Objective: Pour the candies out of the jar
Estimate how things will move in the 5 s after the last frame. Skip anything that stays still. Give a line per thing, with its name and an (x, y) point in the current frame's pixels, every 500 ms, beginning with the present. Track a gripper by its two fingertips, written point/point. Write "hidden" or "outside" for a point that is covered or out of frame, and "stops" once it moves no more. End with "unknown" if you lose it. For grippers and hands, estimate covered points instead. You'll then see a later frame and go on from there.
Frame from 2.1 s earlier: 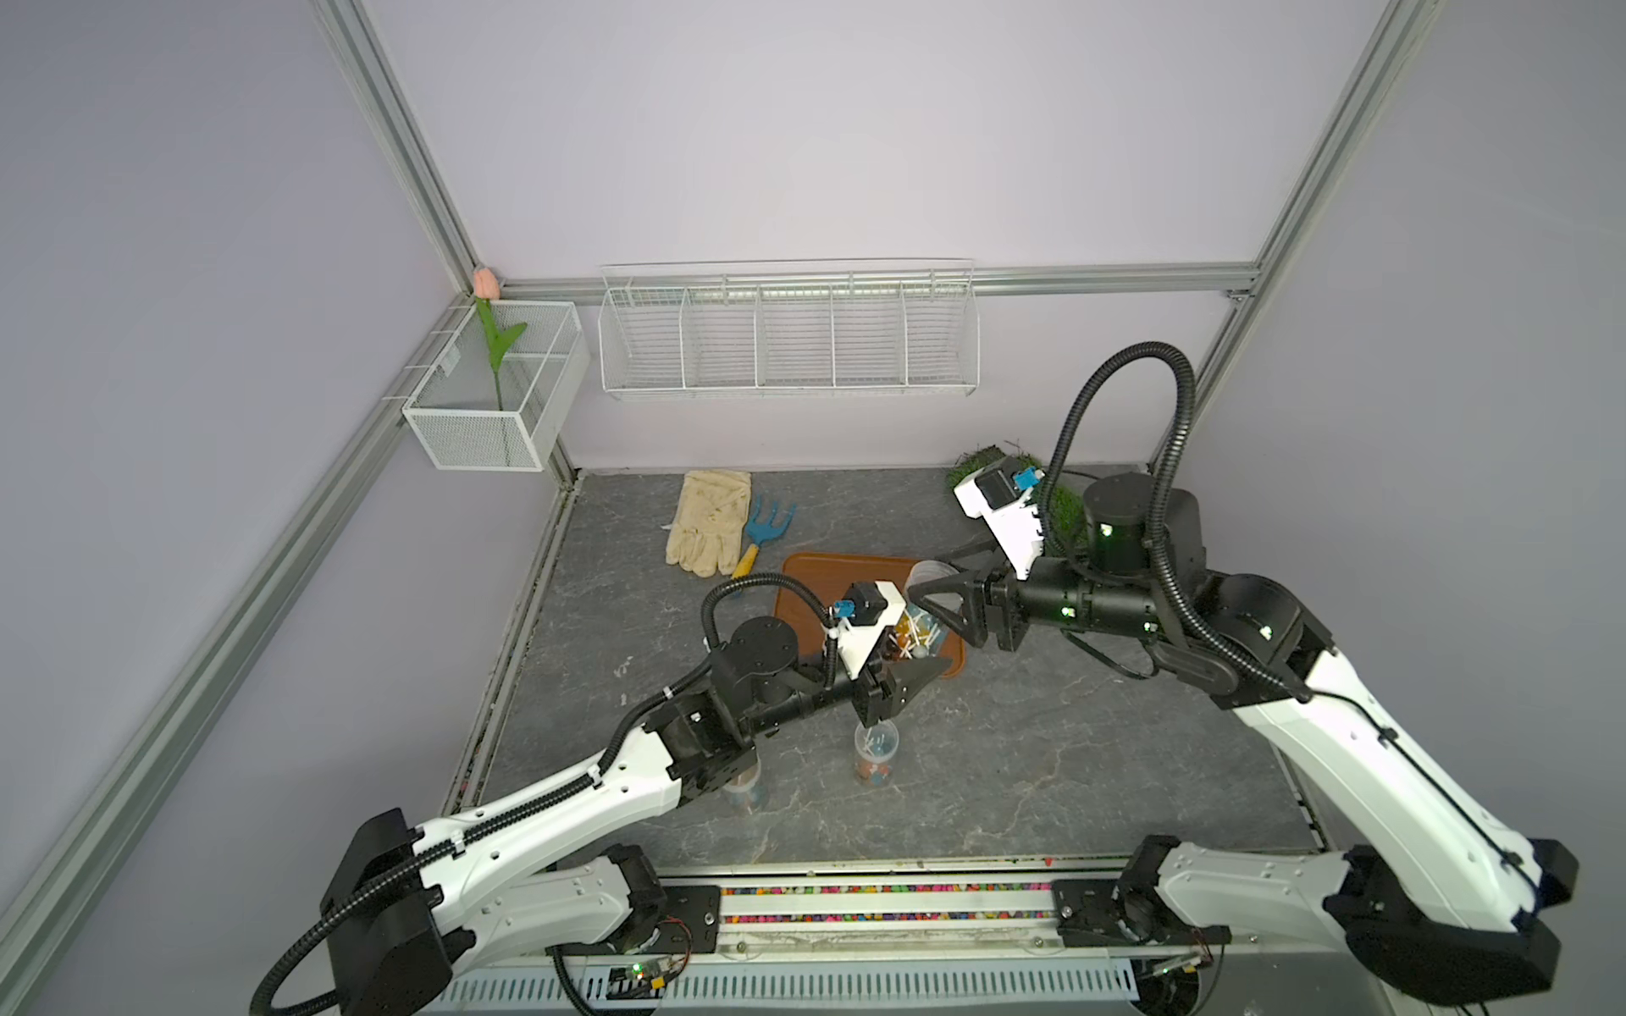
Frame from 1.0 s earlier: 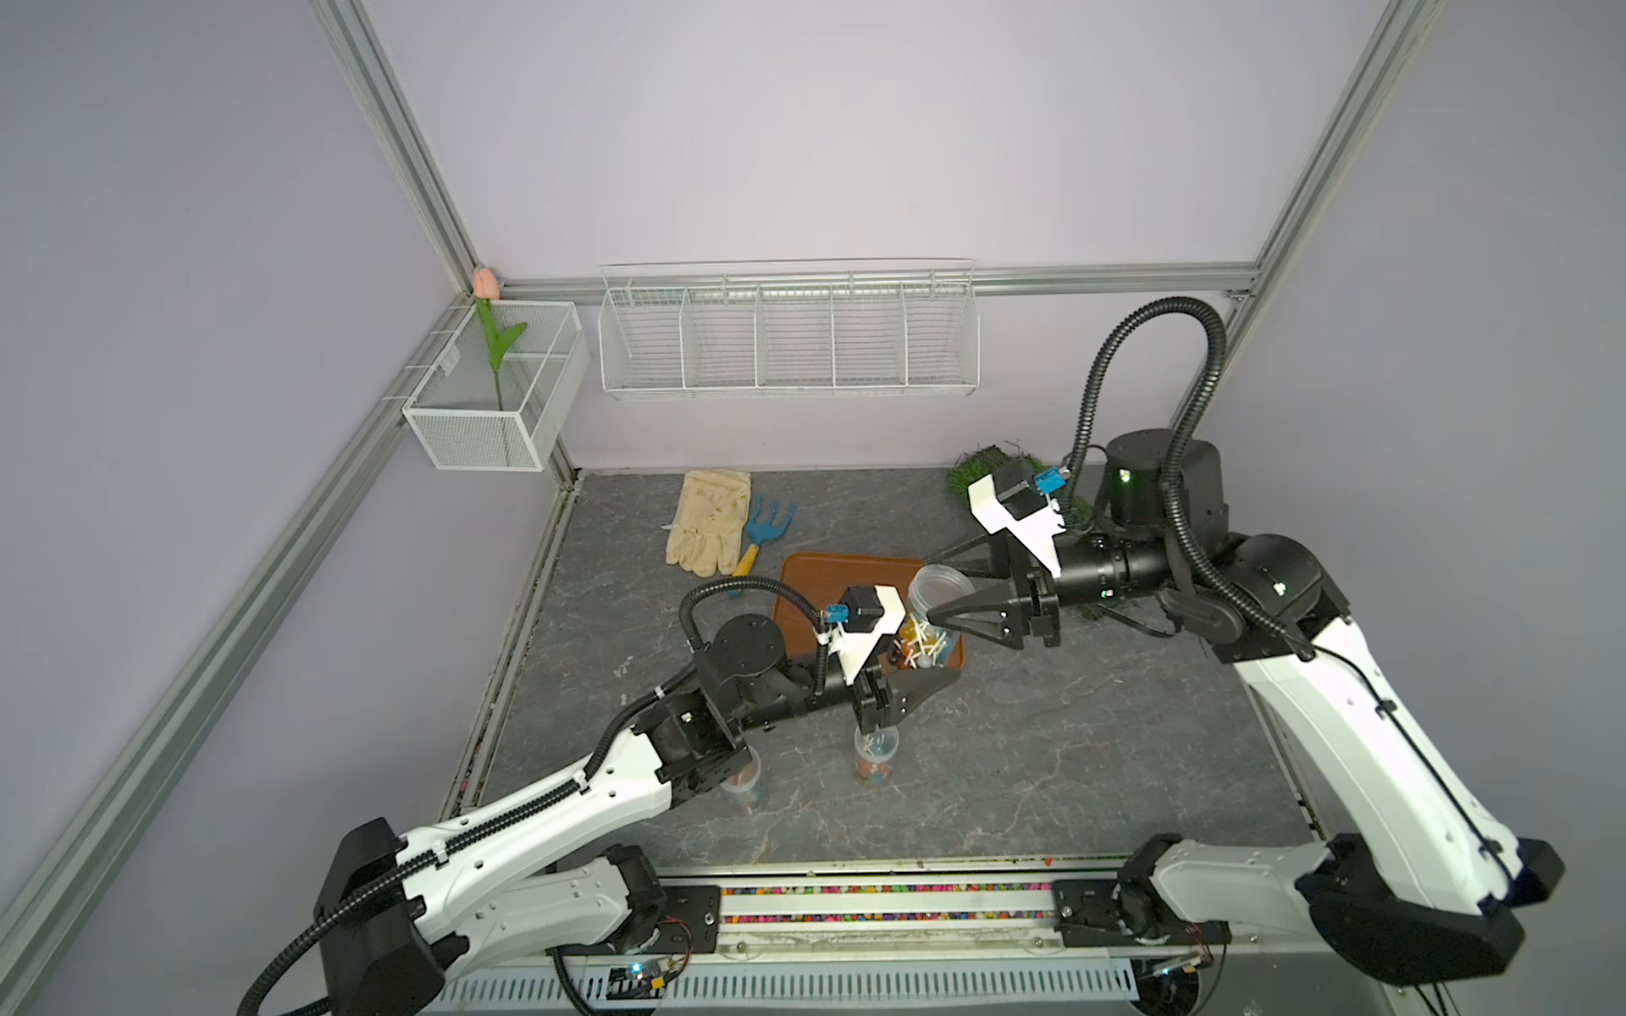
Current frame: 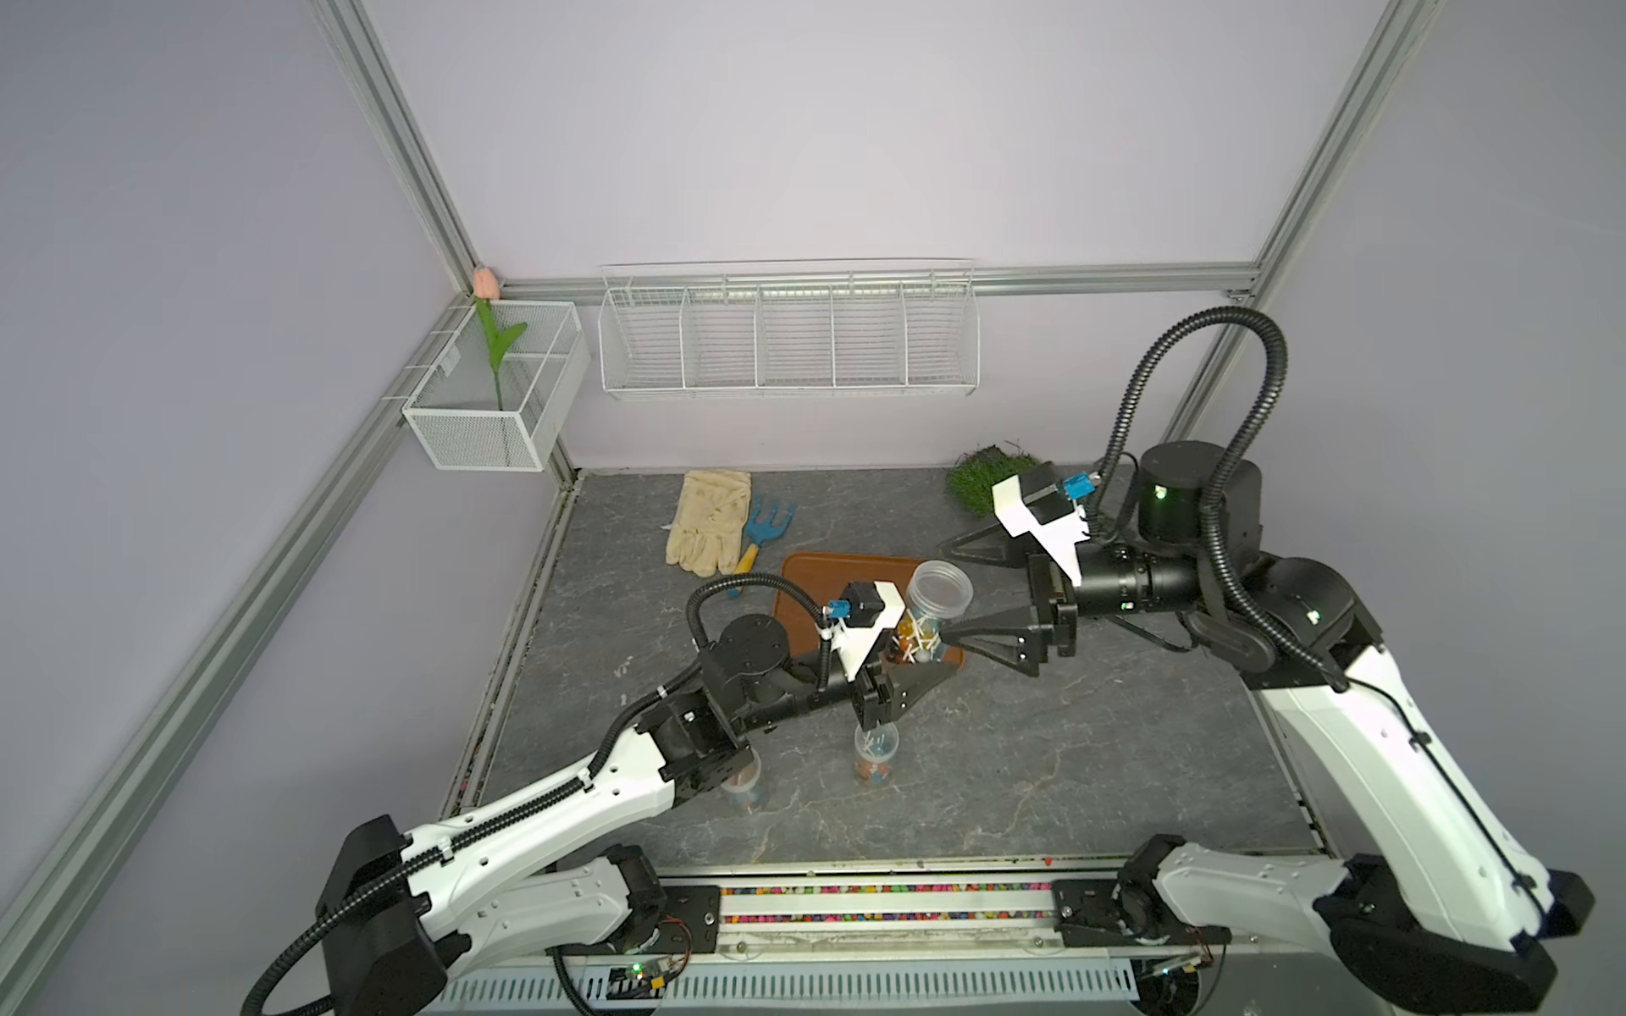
clear plastic candy jar: (927, 617) (926, 616) (925, 615) (926, 617) (928, 622) (927, 623) (918, 618) (910, 614) (889, 605) hidden hidden
clear round jar lid: (940, 589) (936, 588) (932, 587) (934, 589) (940, 594) (942, 619) (940, 676) (938, 732) (938, 754) stops
colorful lollipop candies: (917, 638) (916, 636) (915, 635) (917, 637) (921, 642) (919, 643) (910, 636) (901, 630) (879, 620) hidden hidden
robot's left gripper: (931, 623)/(953, 667) (923, 622)/(948, 663) (922, 621)/(947, 662) (922, 620)/(947, 660) (930, 625)/(951, 670) (933, 632)/(954, 676) (924, 626)/(948, 666) (910, 626)/(938, 662) (865, 635)/(895, 660) (865, 636)/(890, 663) (841, 621)/(854, 655)
robot's right gripper: (939, 634)/(943, 552) (925, 608)/(960, 548) (915, 598)/(947, 560) (919, 595)/(939, 561) (931, 618)/(931, 568) (938, 621)/(936, 566) (931, 581)/(945, 543) (973, 561)/(997, 533) (997, 619)/(1027, 609) (1013, 666)/(1044, 659) (1017, 685)/(1048, 676)

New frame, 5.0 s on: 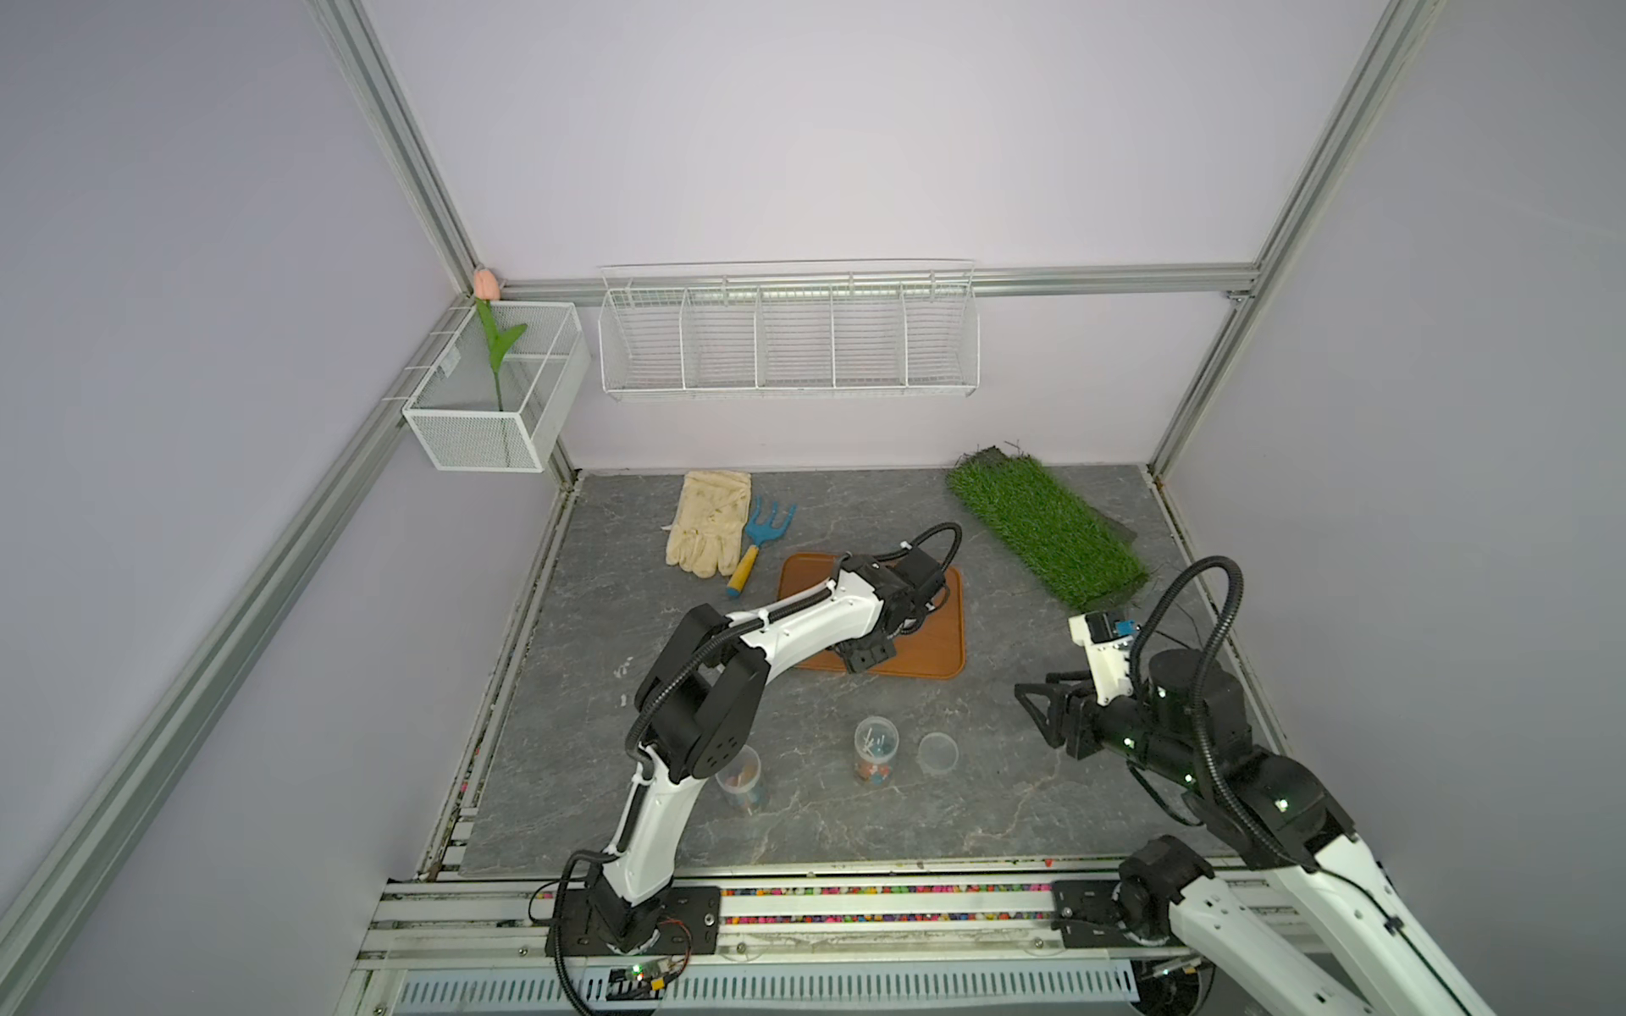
colorful lollipop candies: hidden hidden (859, 594) (873, 590) (883, 594) (891, 602) (899, 616) stops
robot's left gripper: (842, 624)/(856, 657) (830, 600)/(828, 636) (827, 585)/(818, 619) (834, 587)/(823, 621) (837, 597)/(824, 629) (835, 582)/(823, 615) (818, 574)/(813, 609) (801, 589)/(798, 626) (803, 588)/(828, 620) (826, 604)/(858, 640) (852, 613)/(878, 652)
robot's right gripper: (1017, 685)/(1048, 676) (1010, 688)/(1041, 679) (1002, 695)/(1032, 685) (1002, 697)/(1032, 686) (1002, 698)/(1032, 687) (1004, 693)/(1034, 682) (1008, 696)/(1039, 684) (1011, 695)/(1042, 682) (1019, 628)/(1049, 609) (930, 593)/(952, 575) (909, 597)/(928, 581)

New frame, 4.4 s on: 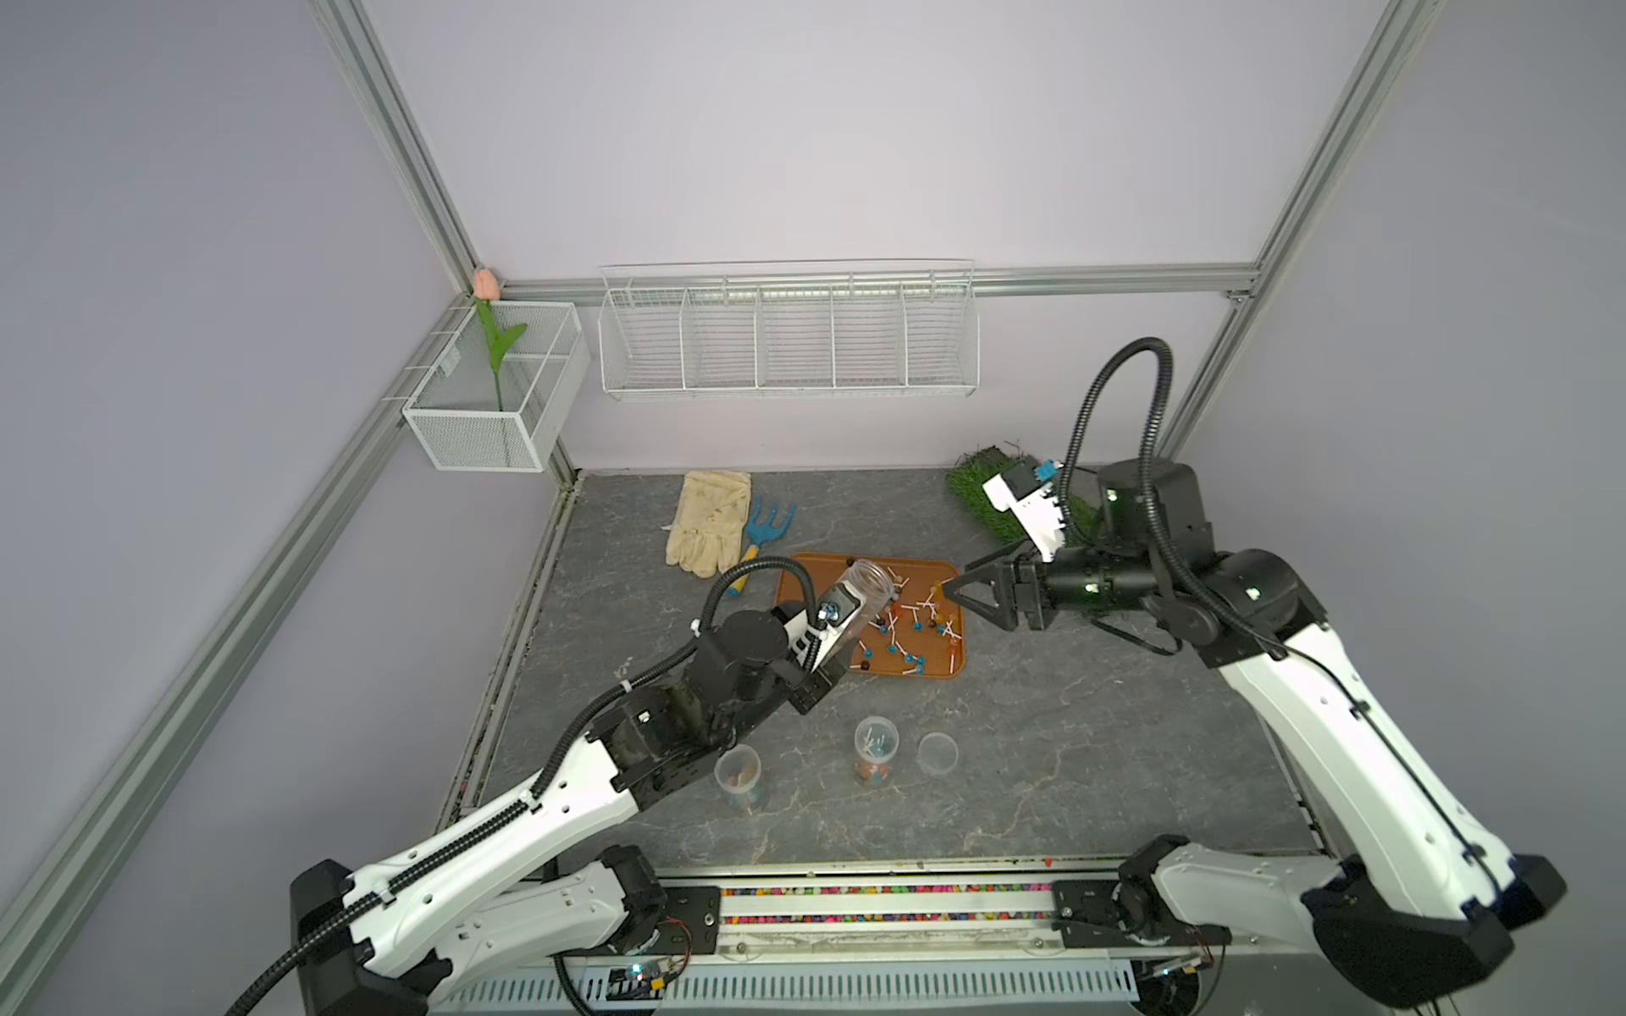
clear plastic candy jar: (854, 605) (873, 612) (892, 620) (894, 615) (893, 612) (940, 586) (992, 588) stops
robot's left gripper: (821, 604)/(853, 639) (849, 613)/(876, 652) (862, 611)/(886, 651) (866, 606)/(891, 646) (870, 605)/(895, 645) (828, 588)/(886, 649) (745, 620)/(819, 654) (737, 635)/(810, 663) (735, 632)/(809, 658) (739, 628)/(813, 652) (727, 633)/(800, 642)
robot's right gripper: (946, 587)/(970, 568) (908, 599)/(927, 583) (911, 587)/(920, 580) (926, 586)/(942, 575) (921, 586)/(929, 580) (961, 556)/(962, 555) (1022, 570)/(1024, 570) (997, 570)/(1036, 562) (1007, 531)/(1064, 522) (966, 598)/(1010, 583) (905, 691)/(944, 654)

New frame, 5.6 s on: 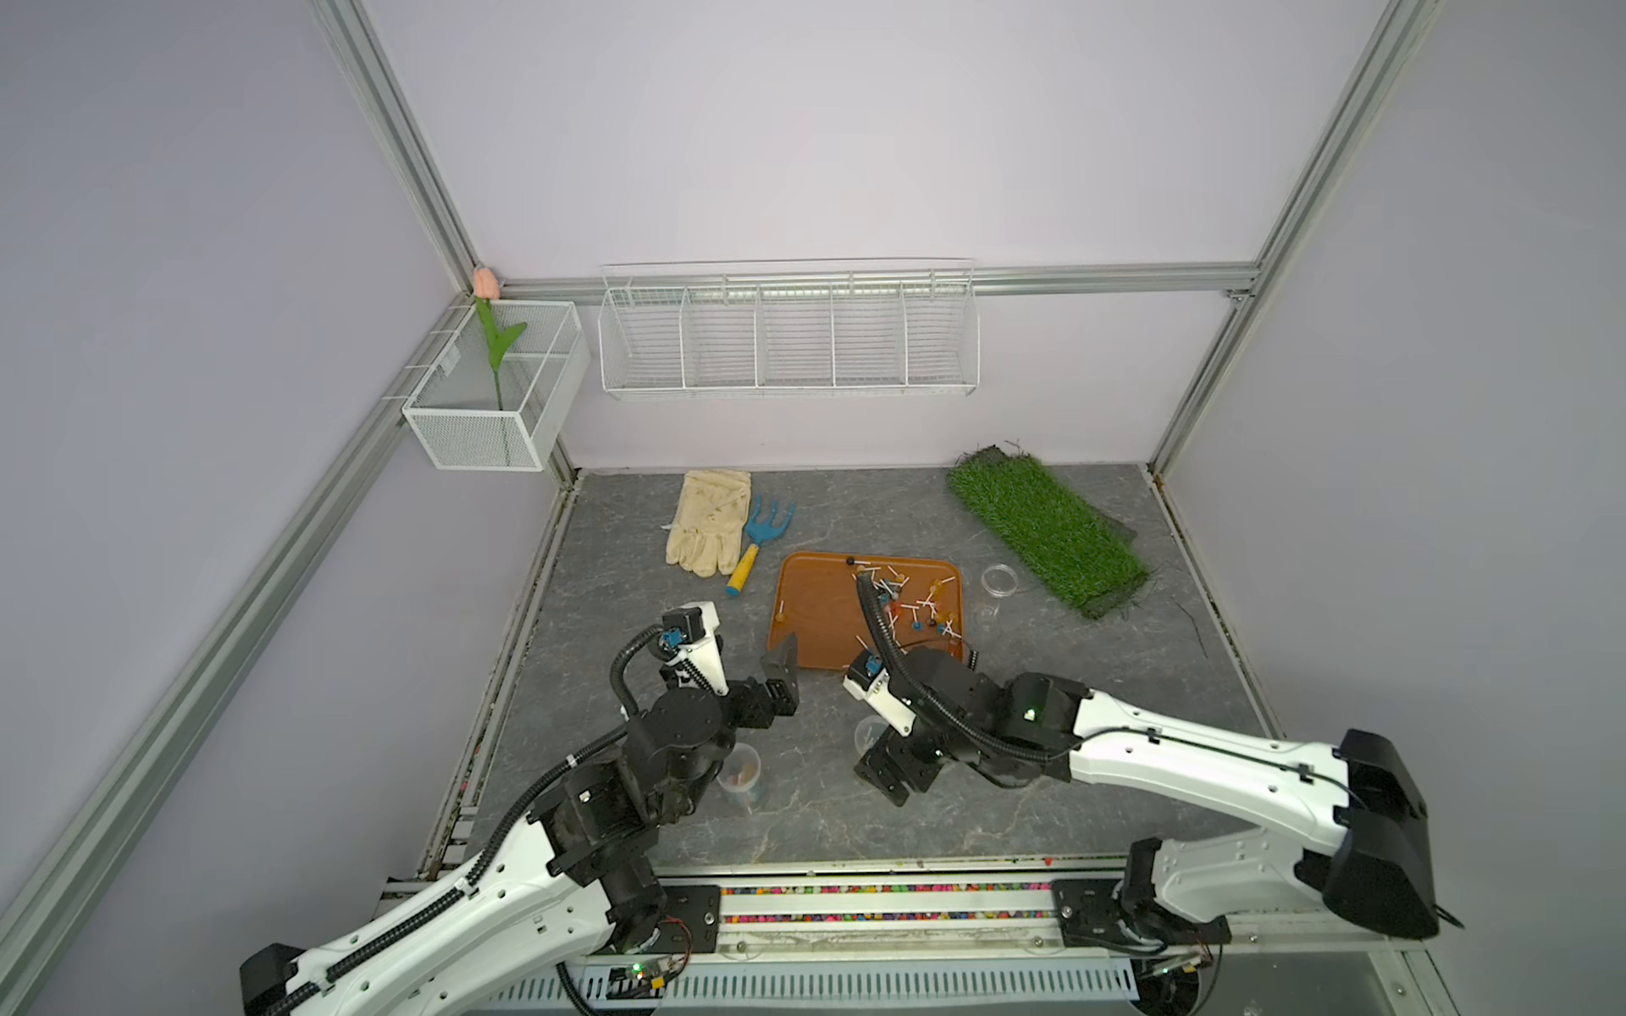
clear plastic candy jar: (874, 747) (874, 747) (870, 735) (881, 678) (898, 638) (901, 633) stops
robot's left gripper: (722, 639)/(793, 638) (718, 635)/(788, 630) (726, 626)/(797, 624) (768, 574)/(842, 600) (829, 596)/(885, 649) (857, 617)/(901, 679) (884, 615)/(915, 666) (900, 630)/(922, 671) (885, 629)/(912, 665) stops
robot's right gripper: (849, 763)/(893, 711) (849, 750)/(881, 717) (842, 732)/(870, 706) (876, 653)/(903, 635) (890, 625)/(916, 609) (897, 615)/(918, 595) (899, 629)/(915, 607) (895, 639)/(921, 602) (938, 580)/(979, 553) (887, 590)/(918, 575) (888, 589)/(912, 574)

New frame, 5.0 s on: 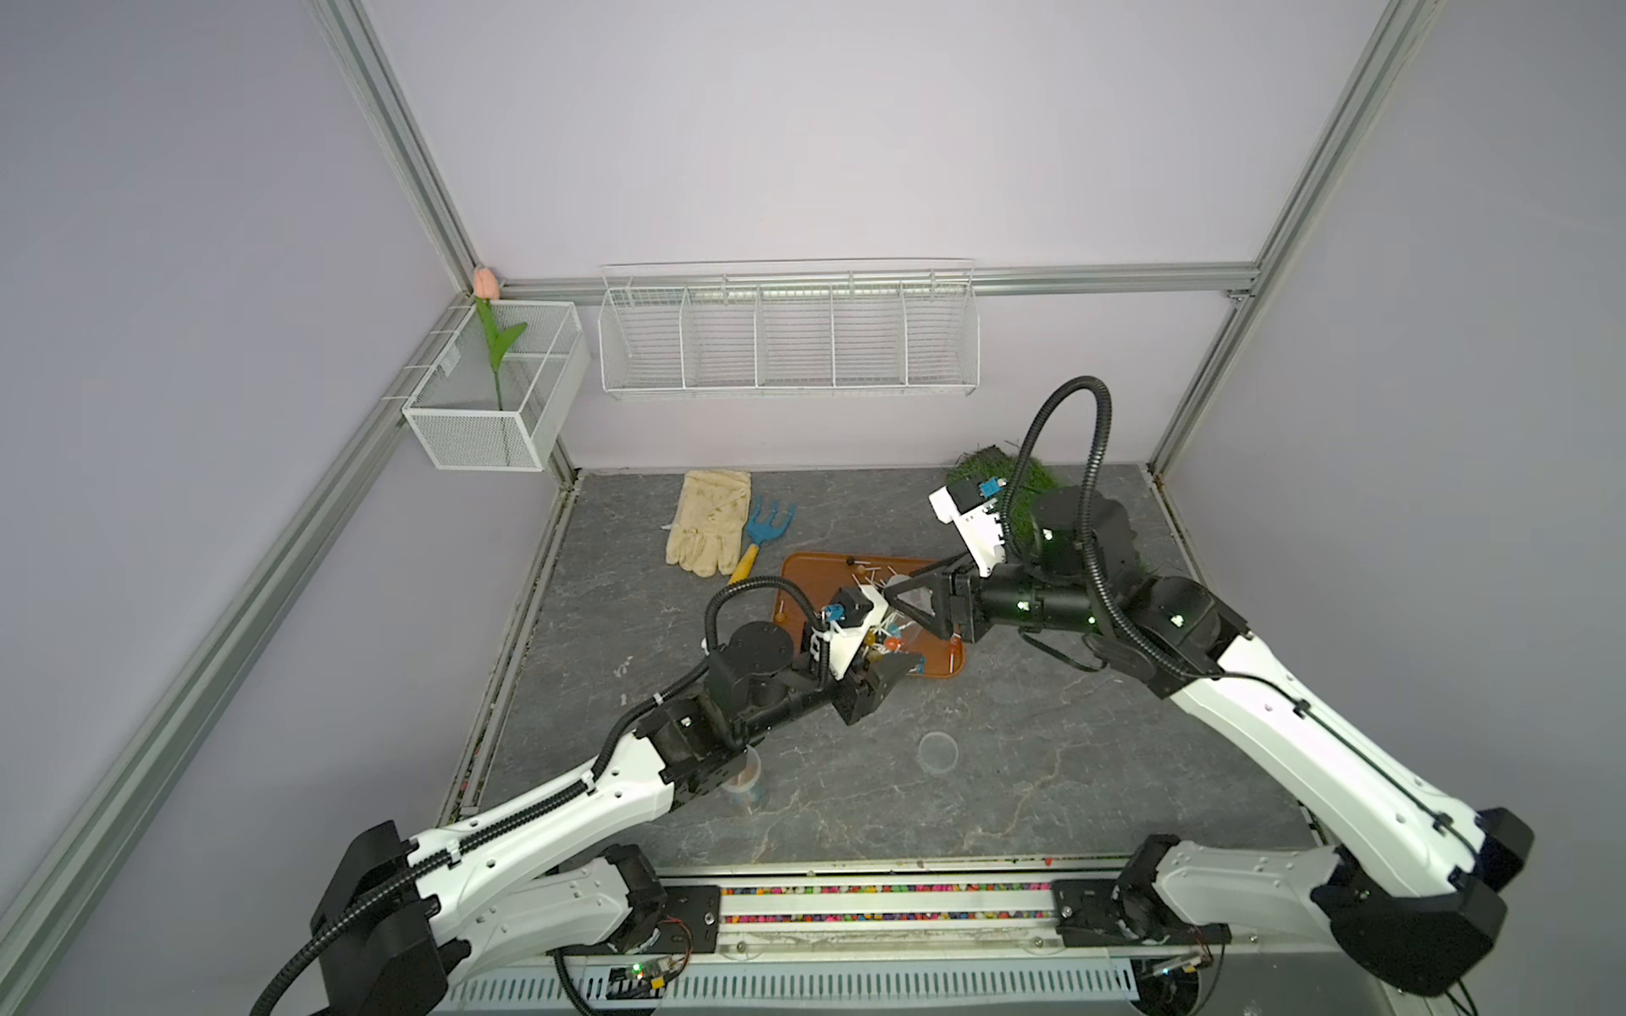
robot's right gripper: (888, 589)/(912, 574) (914, 615)/(913, 577) (935, 581)/(951, 525) (891, 589)/(933, 555) (887, 587)/(920, 563) (887, 587)/(909, 569) (905, 613)/(909, 576) (915, 601)/(925, 535) (888, 593)/(926, 555) (887, 588)/(913, 566) (880, 585)/(902, 563)

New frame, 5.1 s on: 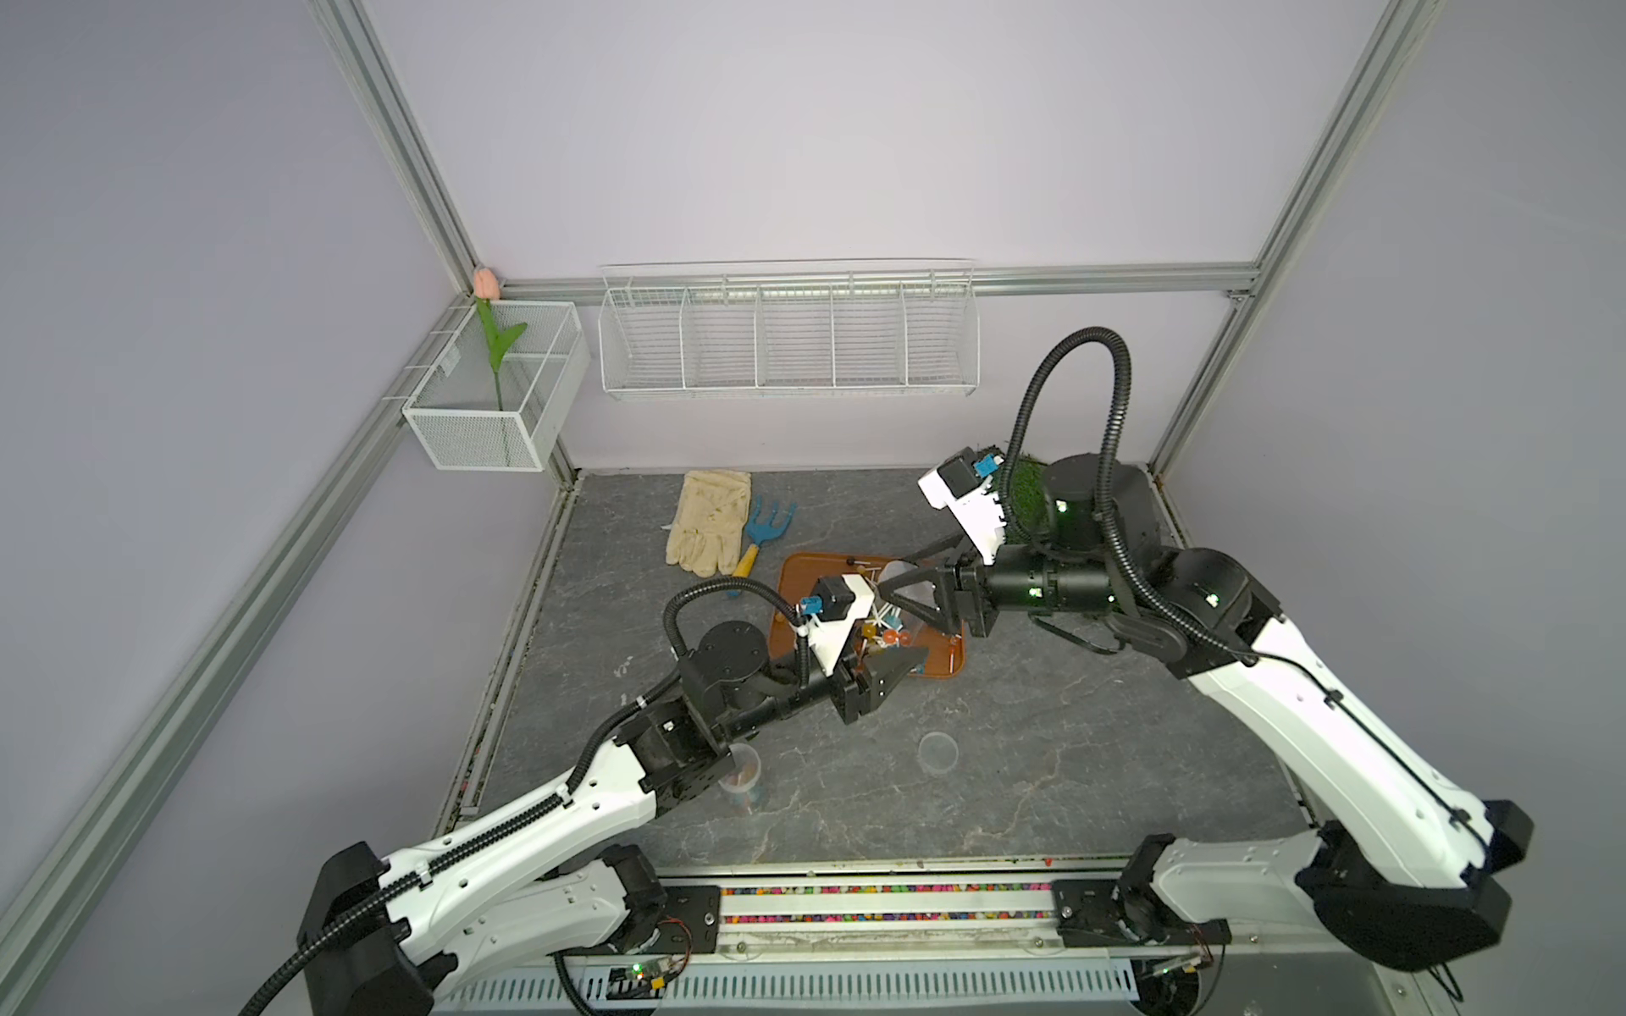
robot's right gripper: (882, 584)/(903, 562) (909, 593)/(906, 557) (932, 581)/(930, 514) (895, 584)/(932, 543) (895, 589)/(917, 569) (900, 603)/(906, 564) (900, 623)/(901, 550) (902, 576)/(931, 532) (874, 597)/(907, 564) (878, 590)/(899, 568) (888, 623)/(890, 577)

